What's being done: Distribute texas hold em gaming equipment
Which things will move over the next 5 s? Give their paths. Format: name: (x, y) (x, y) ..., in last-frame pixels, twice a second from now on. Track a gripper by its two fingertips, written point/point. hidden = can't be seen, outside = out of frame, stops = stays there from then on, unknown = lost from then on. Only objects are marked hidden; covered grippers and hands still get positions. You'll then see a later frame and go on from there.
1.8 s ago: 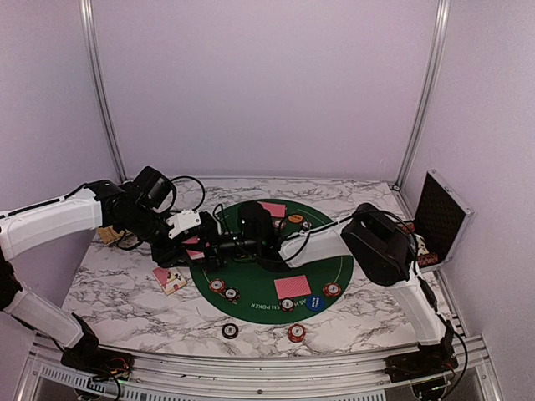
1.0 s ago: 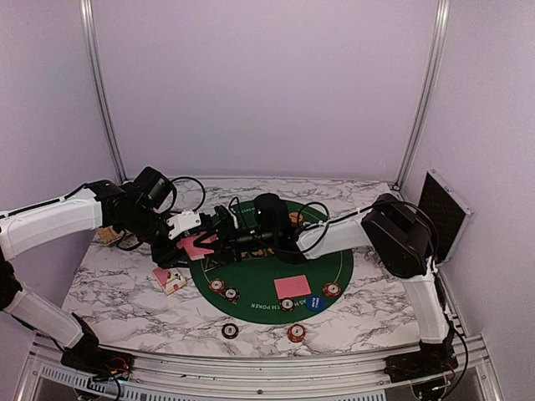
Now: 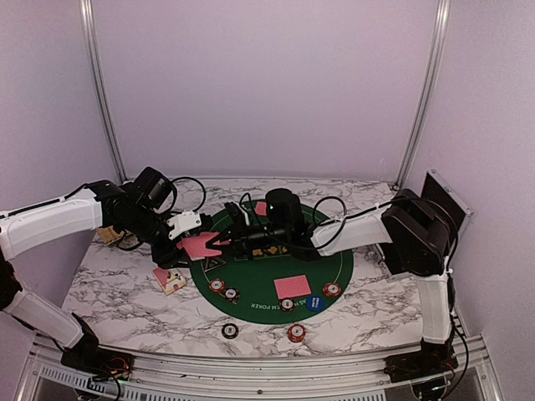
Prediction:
red-backed playing card: (205, 245) (230, 247) (268, 266) (288, 281) (290, 284) stops
robot's right gripper: (208, 245)/(208, 245) (228, 242)/(228, 242) (282, 266)/(282, 266) (298, 285)/(298, 285) (297, 270)/(311, 274) (250, 249)/(267, 260) (210, 245)/(222, 260) (201, 247)/(212, 264) (191, 246)/(201, 264) (181, 247)/(191, 264) (176, 249)/(185, 266)

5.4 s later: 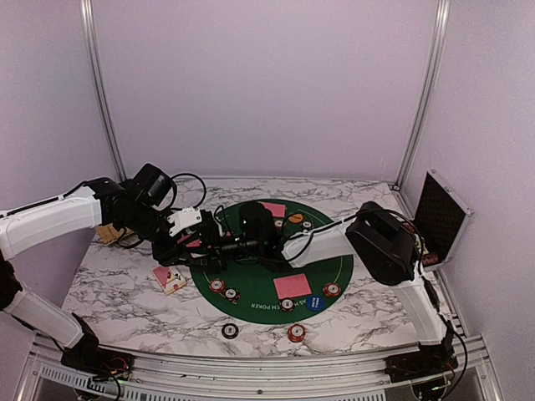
red-backed ace card: (191, 245) (196, 244) (200, 244) (213, 238) (231, 228) (259, 211) hidden hidden hidden hidden hidden
robot's right gripper: (179, 248)/(187, 263) (192, 245)/(198, 255) (202, 243)/(205, 249) (208, 241)/(208, 241) (228, 232)/(228, 232) (260, 209)/(260, 209) (273, 229)/(273, 229) (260, 244)/(261, 244) (246, 259)/(258, 244) (240, 272)/(264, 254) (257, 251)/(280, 254)

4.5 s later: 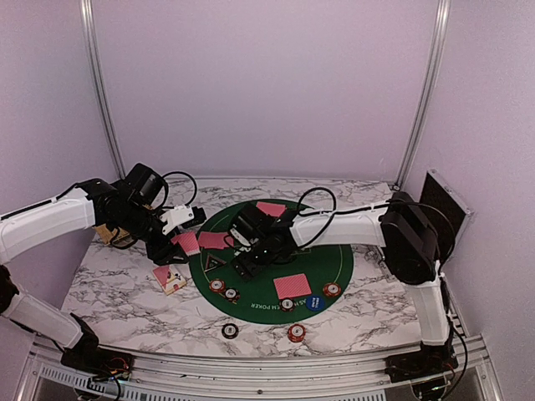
robot's right gripper: (240, 272)/(264, 254) (257, 251)/(280, 254) (248, 241)/(266, 249) (244, 235)/(261, 243) (222, 225)/(239, 237) (200, 245)/(214, 260) (203, 244)/(217, 259) (199, 239)/(212, 256) (184, 239)/(196, 256) (175, 242)/(185, 260) (173, 246)/(181, 262)

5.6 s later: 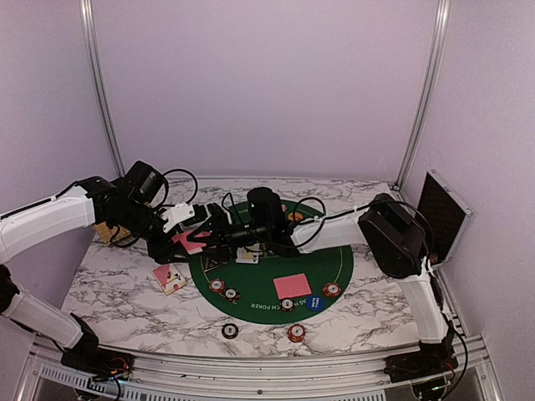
red-backed ten card: (192, 241) (193, 241) (194, 241) (194, 241) (195, 240) (195, 239) (196, 238) (196, 238) (197, 238) (212, 230) (243, 209)
robot's right gripper: (190, 238)/(196, 251) (197, 236)/(200, 242) (202, 231)/(207, 241) (190, 243)/(197, 253) (197, 240)/(201, 247) (204, 235)/(205, 237) (202, 233)/(205, 238) (202, 237)/(204, 240) (203, 240)/(203, 240) (220, 226)/(220, 226) (256, 213)/(256, 213)

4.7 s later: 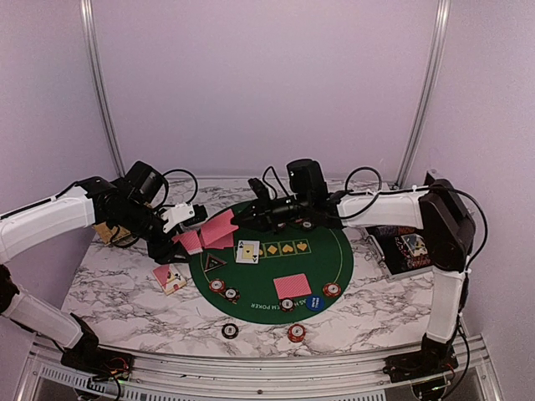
red-backed ten card: (219, 226) (255, 200) hidden hidden hidden (257, 247) stops
robot's right gripper: (233, 222)/(233, 222) (261, 199)/(261, 199) (261, 218)/(261, 218) (255, 239)/(255, 239) (255, 263)/(260, 248) (258, 237)/(279, 217) (267, 197)/(290, 201) (231, 221)/(250, 231) (206, 240)/(224, 255) (189, 238)/(204, 257) (179, 236)/(192, 256)

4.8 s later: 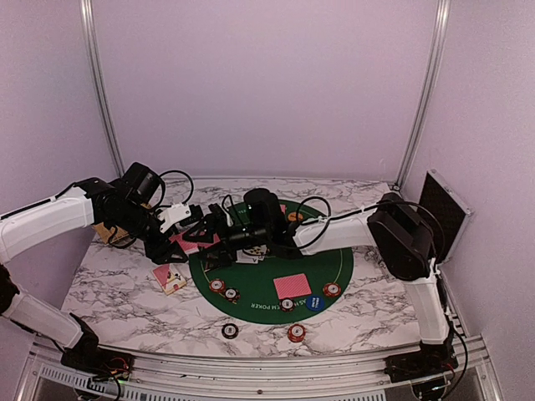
red-backed playing card: (184, 242) (184, 242) (185, 243) (187, 246) (190, 246) (192, 246) (195, 245) (196, 244) (228, 214) (252, 192) hidden
robot's right gripper: (183, 238)/(197, 257) (174, 243)/(186, 262) (169, 245)/(180, 264) (177, 246)/(187, 263) (187, 240)/(194, 251) (194, 237)/(196, 241) (200, 238)/(203, 243) (201, 236)/(202, 239) (224, 221)/(224, 221) (264, 181)/(264, 181) (262, 226)/(262, 226)

